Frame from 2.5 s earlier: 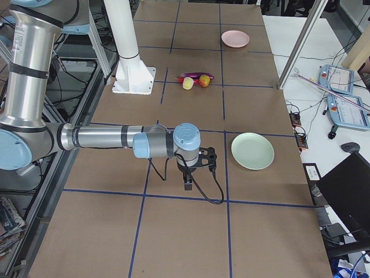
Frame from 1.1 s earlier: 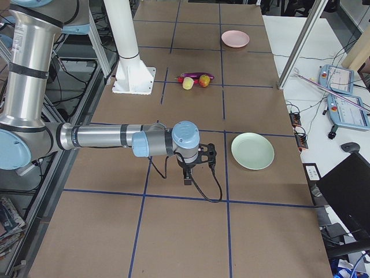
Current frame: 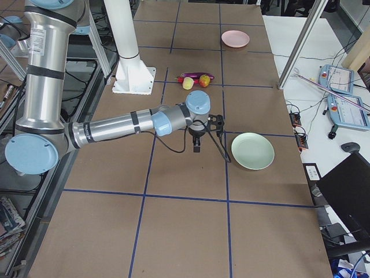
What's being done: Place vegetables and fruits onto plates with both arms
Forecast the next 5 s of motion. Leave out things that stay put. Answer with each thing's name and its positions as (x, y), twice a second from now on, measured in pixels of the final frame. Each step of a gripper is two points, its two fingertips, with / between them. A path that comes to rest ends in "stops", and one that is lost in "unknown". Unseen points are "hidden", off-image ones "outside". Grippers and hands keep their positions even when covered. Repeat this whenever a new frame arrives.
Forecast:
pale yellow peach: (188, 83) (188, 83) (188, 83) (188, 83) (188, 83) (188, 83) (194, 88) (202, 94) (227, 126) (242, 145) (251, 157)
robot's left gripper: outside outside outside outside outside outside outside outside outside/(204, 3) (209, 18)/(206, 22) (201, 48)/(199, 53)
robot's right gripper: (197, 131)/(197, 148) (207, 91)/(204, 104) (199, 70)/(198, 81) (193, 73)/(192, 84) (189, 76)/(188, 86) (189, 78)/(188, 88) (189, 80)/(188, 88) (202, 88)/(201, 97) (228, 121)/(229, 130) (248, 148)/(251, 159) (251, 153)/(254, 164)

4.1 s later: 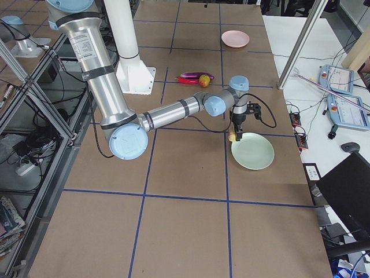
pale yellow peach: (234, 136) (244, 148) (253, 157) (261, 155) (259, 154) stops
purple eggplant: (197, 76) (197, 76) (197, 76) (197, 76) (201, 72) (206, 68) (223, 51) (240, 33) (242, 33) stops
red chili pepper: (187, 81) (187, 81) (187, 81) (187, 81) (184, 85) (180, 90) stops
robot's left gripper: (209, 2)/(205, 7) (209, 26)/(206, 30) (197, 55)/(196, 60) (189, 70)/(188, 77) (190, 74)/(189, 78) (198, 68)/(198, 70) (220, 47)/(221, 50) (234, 33)/(234, 35) (236, 30)/(237, 35) stops
robot's right gripper: (235, 130)/(236, 139) (250, 152)/(253, 162) (250, 152)/(254, 164) (251, 149)/(255, 162) (251, 149)/(255, 162) (251, 148)/(255, 161) (247, 140)/(251, 153) (233, 112)/(232, 126) (205, 93)/(202, 106) (188, 85)/(185, 96) (189, 80)/(186, 90)

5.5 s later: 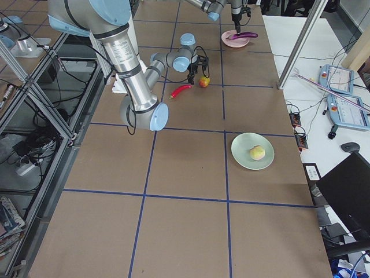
red-yellow pomegranate: (204, 81) (204, 81) (210, 85) (225, 99) (241, 113) (249, 126) (251, 140) (252, 142) (252, 138) stops
red chili pepper: (180, 90) (180, 90) (180, 90) (180, 90) (180, 90) (180, 90) (180, 90) (180, 90) (179, 90) (201, 70) (223, 51)
robot's left gripper: (235, 30)/(237, 36) (235, 30)/(237, 36) (235, 30)/(237, 37) (224, 46)/(227, 51) (202, 64)/(207, 68) (189, 72)/(197, 77) (179, 78)/(187, 83) (174, 84)/(182, 89) (174, 87)/(179, 91) (187, 81)/(189, 82) (221, 48)/(222, 49)
robot's right gripper: (198, 73)/(195, 83) (204, 74)/(201, 84) (206, 78)/(203, 86) (221, 77)/(218, 85) (243, 104)/(243, 112) (254, 133)/(256, 142) (254, 138)/(257, 148) (256, 131)/(259, 143) (257, 127)/(260, 141) (257, 127)/(260, 141) (252, 129)/(255, 143)

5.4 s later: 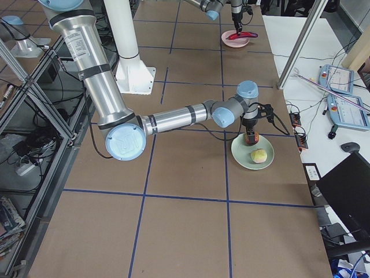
robot's left gripper: (236, 35)/(237, 37) (238, 32)/(239, 35) (238, 27)/(240, 32) (238, 9)/(238, 13) outside outside outside outside outside/(205, 1) outside/(207, 1) outside
robot's right gripper: (248, 128)/(251, 143) (247, 127)/(250, 141) (245, 127)/(247, 143) (244, 145)/(245, 163) (227, 164)/(228, 183) (204, 171)/(204, 191) (194, 174)/(194, 194) stops

